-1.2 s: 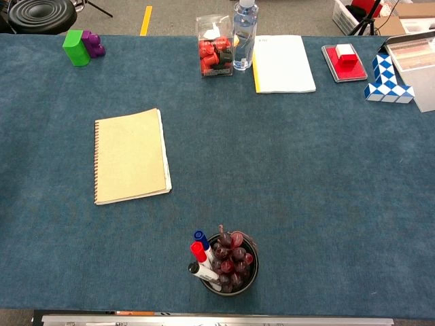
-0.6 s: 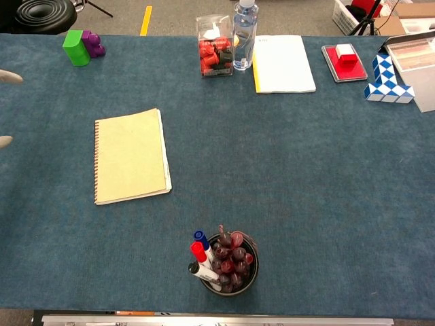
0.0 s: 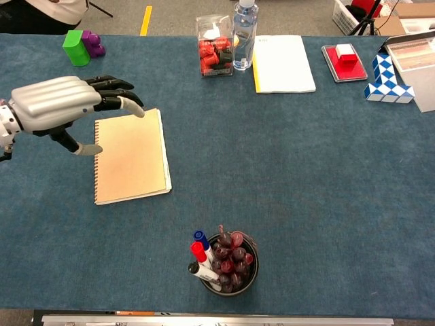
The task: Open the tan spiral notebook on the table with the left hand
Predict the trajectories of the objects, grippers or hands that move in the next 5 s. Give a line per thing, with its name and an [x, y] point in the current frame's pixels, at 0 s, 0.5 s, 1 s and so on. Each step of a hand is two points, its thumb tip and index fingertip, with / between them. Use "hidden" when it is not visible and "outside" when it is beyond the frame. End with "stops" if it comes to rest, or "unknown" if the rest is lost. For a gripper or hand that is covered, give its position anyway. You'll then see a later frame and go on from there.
tan spiral notebook: [132, 157] [132, 157] [132, 157] [132, 157] [131, 157] [121, 158] [106, 159] [94, 159] [85, 158] [95, 159] [138, 164]
left robot hand: [101, 149]/[143, 115] [120, 155]/[162, 138] [127, 160]/[167, 148] [135, 161]/[172, 151] [135, 161]/[170, 151] [129, 158]/[157, 153] [125, 155]/[144, 154] [119, 152]/[134, 151] [110, 147]/[123, 146] [111, 143]/[122, 143] [129, 142]/[141, 141]

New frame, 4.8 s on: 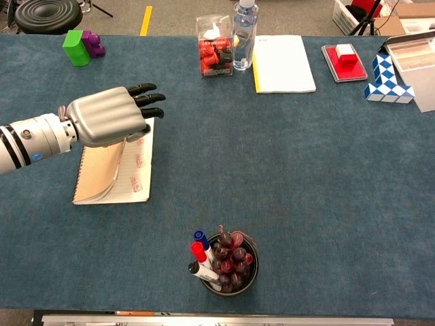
tan spiral notebook: [114, 159] [174, 173] [169, 170] [153, 165] [142, 162] [140, 162] [141, 163] [143, 161] [146, 159] [150, 161] [150, 162]
left robot hand: [117, 141]/[128, 141] [148, 144]/[160, 141] [136, 140]/[146, 136] [102, 133]/[110, 128] [85, 130]/[94, 126] [80, 136]/[87, 132] [79, 142]/[85, 138] [79, 149]/[77, 143] [83, 133]/[95, 97] [72, 106]/[85, 54] [26, 104]/[39, 41]

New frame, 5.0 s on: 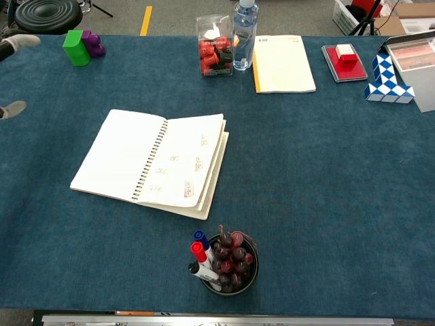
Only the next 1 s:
robot's left hand: [31, 69] outside outside

